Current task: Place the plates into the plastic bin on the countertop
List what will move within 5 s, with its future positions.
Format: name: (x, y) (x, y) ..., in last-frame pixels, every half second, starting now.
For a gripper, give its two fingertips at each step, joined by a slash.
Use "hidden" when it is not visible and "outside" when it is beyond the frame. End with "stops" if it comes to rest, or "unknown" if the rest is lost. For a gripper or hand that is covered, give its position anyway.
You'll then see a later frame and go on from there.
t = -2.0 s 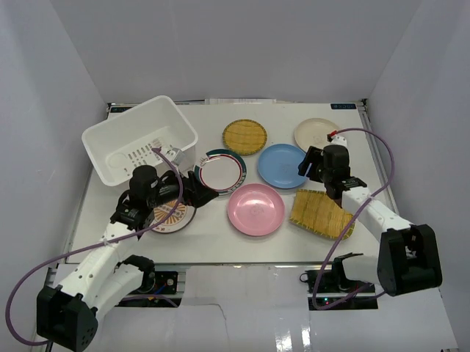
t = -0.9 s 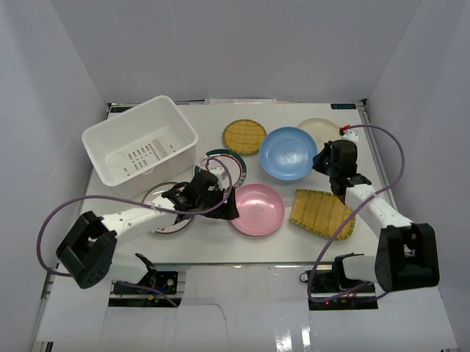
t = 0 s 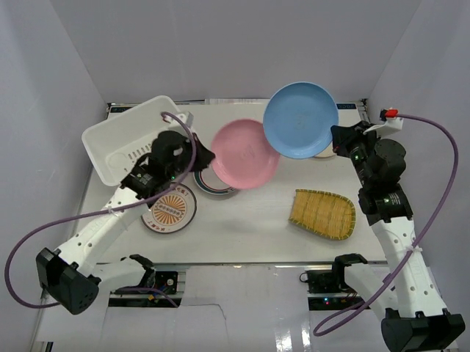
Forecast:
pink plate: (245, 154) (191, 149) (149, 147) (147, 155) hidden hidden hidden hidden hidden hidden hidden
blue plate: (301, 120) (242, 121) (190, 121) (159, 129) (147, 157) (147, 157) (147, 157) (147, 157) (147, 157) hidden hidden
white plate with green and red rim: (220, 172) (220, 172) (220, 172) (220, 172) (220, 172) (220, 172) (219, 161) (216, 135) (148, 118) (146, 157) (146, 157)
robot's left gripper: (212, 154)/(212, 154) (131, 136)/(131, 136) (122, 154)/(136, 142) (123, 135)/(138, 123) (165, 177)/(177, 171) (170, 200)/(183, 191) (159, 209)/(174, 196) (163, 156)/(181, 156) (159, 155)/(181, 165) (147, 158)/(171, 162) (148, 162)/(172, 163)
robot's right gripper: (333, 126)/(333, 126) (302, 117)/(302, 117) (213, 111)/(213, 111) (184, 120)/(184, 120) (192, 132)/(200, 129) (247, 178)/(262, 182) (240, 179)/(240, 179) (241, 142)/(241, 142) (167, 121)/(167, 121) (158, 132)/(175, 131) (205, 180)/(219, 178)

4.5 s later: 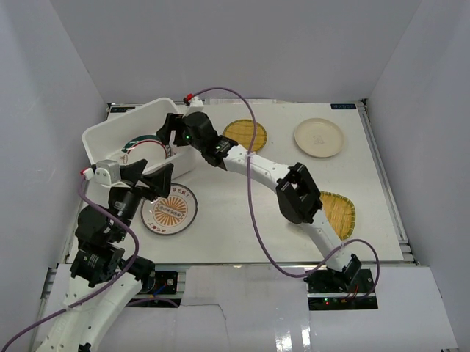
plate with orange sunburst pattern: (169, 209) (167, 210) (165, 211) (198, 164) (163, 117) (144, 152) (141, 158) stops
round woven bamboo plate: (245, 137) (245, 137) (245, 137) (245, 137) (245, 137) (245, 137) (245, 137) (252, 131) (276, 114) (299, 105) (298, 121)
robot's left gripper: (147, 158)/(171, 162) (148, 162)/(172, 163) (148, 162)/(172, 163) (138, 164)/(162, 161) (133, 169)/(155, 162) (138, 169)/(160, 162) (200, 170)/(216, 171) (237, 209)/(253, 212) (238, 217)/(255, 220) (268, 218)/(282, 219) (294, 213)/(298, 213)
robot's right gripper: (158, 132)/(175, 131) (205, 181)/(219, 178) (188, 208)/(189, 209) (229, 174)/(229, 174) (187, 108)/(187, 108) (159, 134)/(174, 133) (265, 123)/(273, 126) (263, 146)/(269, 152) (262, 141)/(262, 142) (316, 114)/(316, 114) (317, 129)/(317, 129)

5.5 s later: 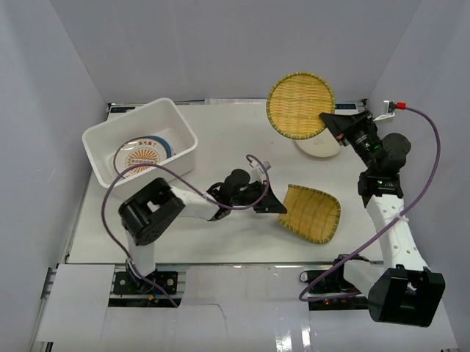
round woven bamboo plate: (300, 106) (281, 81) (215, 90) (163, 125) (153, 142) (145, 153) (144, 155) (144, 155) (144, 155) hidden hidden
fan-shaped woven bamboo plate: (310, 213) (227, 150) (140, 144) (139, 155) (137, 156) (138, 158) (138, 158) (138, 158) hidden hidden hidden
cream plate: (319, 137) (319, 137) (319, 137) (319, 137) (319, 137) (319, 137) (319, 137) (311, 134) (217, 95) (180, 116) (148, 144)
robot's left gripper: (286, 209)/(286, 209) (187, 136)/(187, 136) (128, 154)/(128, 154) (122, 162)/(130, 143) (118, 137)/(130, 120) (184, 155)/(196, 156) (207, 207)/(217, 215) (201, 194)/(214, 203) (176, 147)/(193, 163) (158, 151)/(178, 164) (154, 145)/(176, 155)
robot's right gripper: (322, 114)/(322, 114) (318, 82)/(318, 82) (242, 90)/(242, 90) (181, 118)/(182, 118) (166, 132)/(171, 133) (204, 109)/(220, 112) (333, 144)/(344, 159) (335, 149)/(335, 149) (257, 94)/(257, 94) (171, 123)/(172, 123) (166, 115)/(188, 111)

